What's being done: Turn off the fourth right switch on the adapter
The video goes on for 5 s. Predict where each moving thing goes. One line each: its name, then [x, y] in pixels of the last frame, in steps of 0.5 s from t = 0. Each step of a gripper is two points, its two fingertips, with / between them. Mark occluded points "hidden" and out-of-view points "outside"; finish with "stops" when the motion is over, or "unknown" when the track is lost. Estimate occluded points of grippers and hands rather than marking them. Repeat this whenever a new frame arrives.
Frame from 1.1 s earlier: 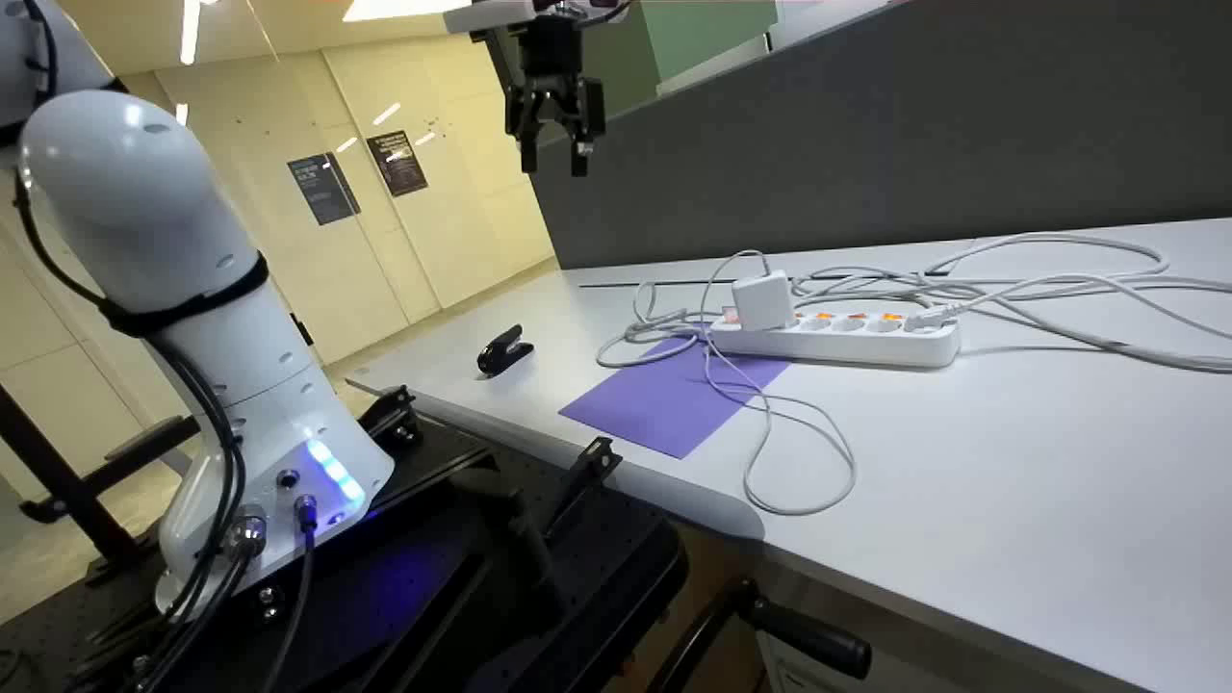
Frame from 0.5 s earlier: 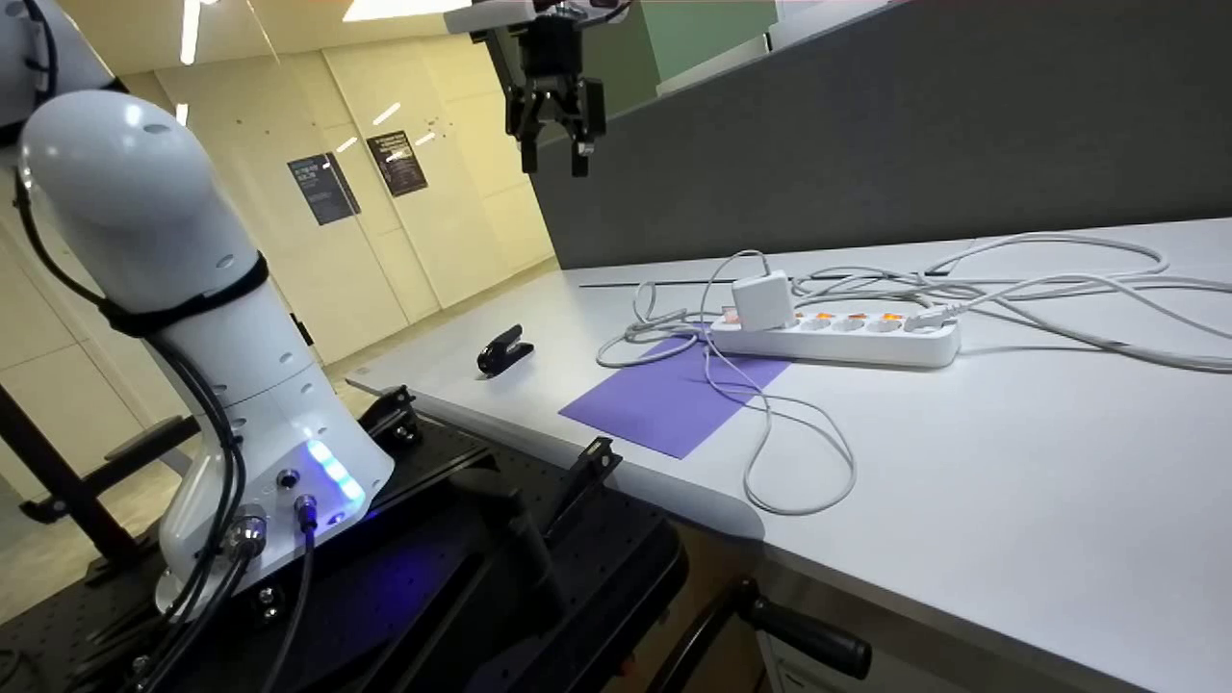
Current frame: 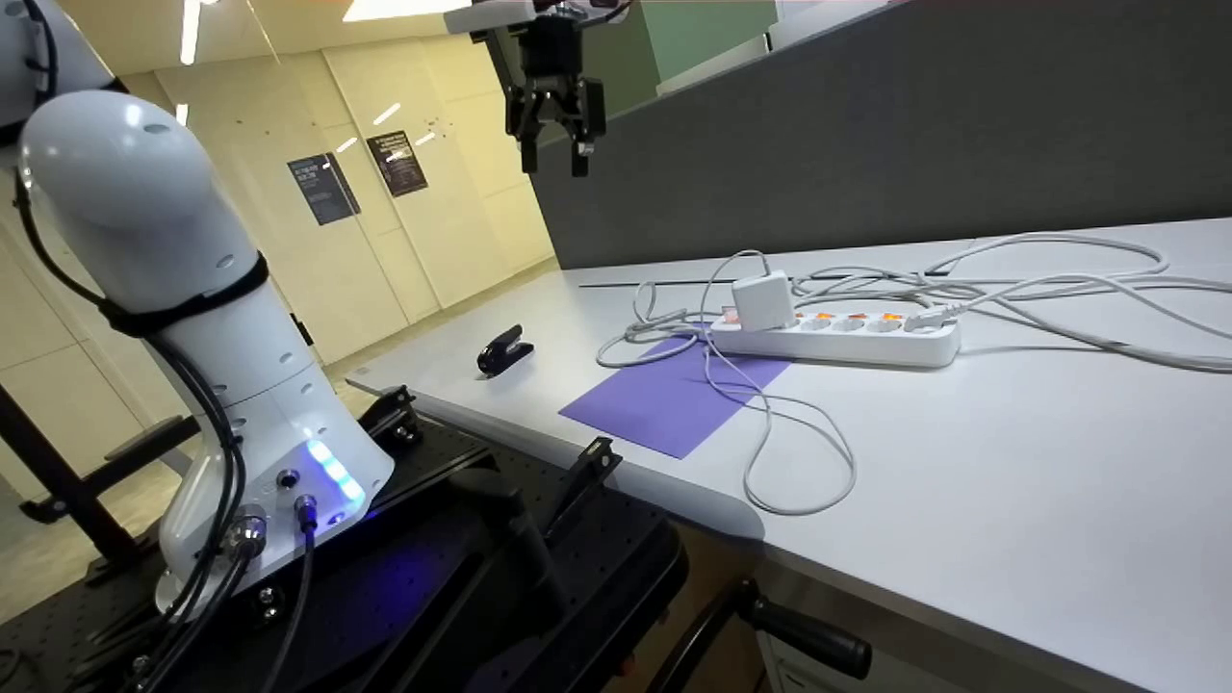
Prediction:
gripper: [582, 175]/[535, 172] [593, 170]/[545, 171] [667, 129]/[618, 150] [727, 112]/[674, 136] [726, 115]/[673, 137] [791, 90]/[732, 110] [847, 136]/[785, 153] [851, 208]/[799, 216] [851, 249]/[830, 250] [843, 252]/[843, 252] [833, 276]/[832, 276]

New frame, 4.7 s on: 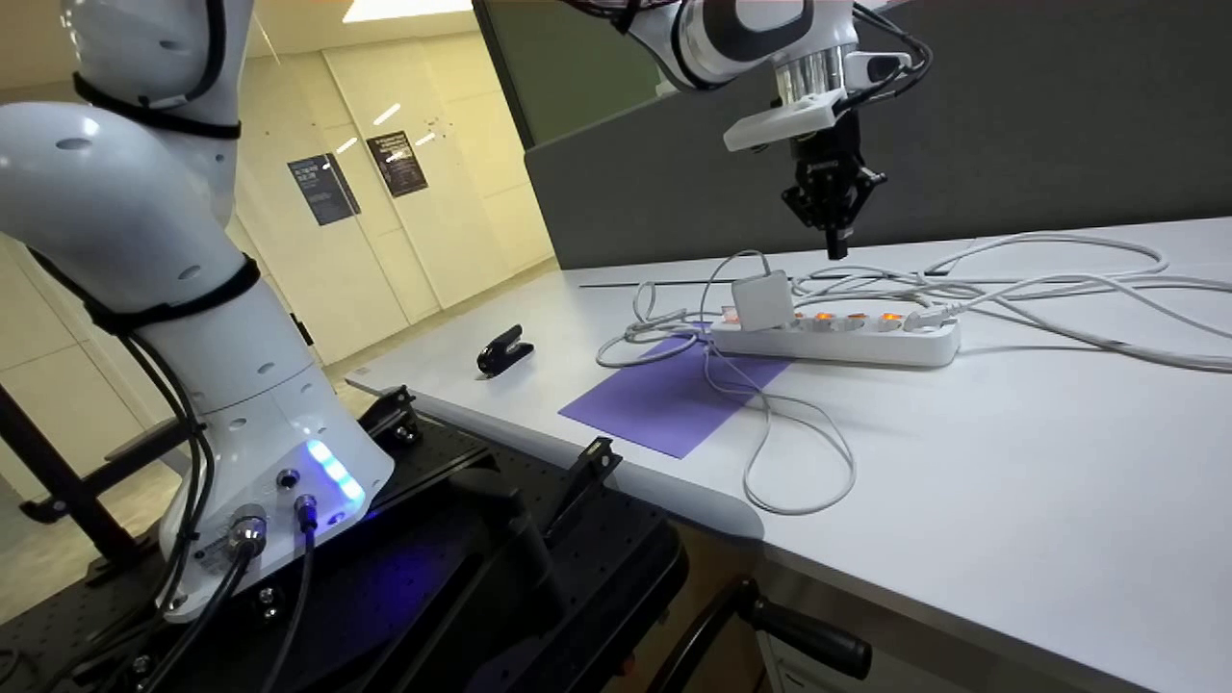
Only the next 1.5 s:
gripper: [840, 255]/[840, 255] [832, 287]/[831, 287] [826, 312]/[826, 312] [825, 313]/[825, 312]

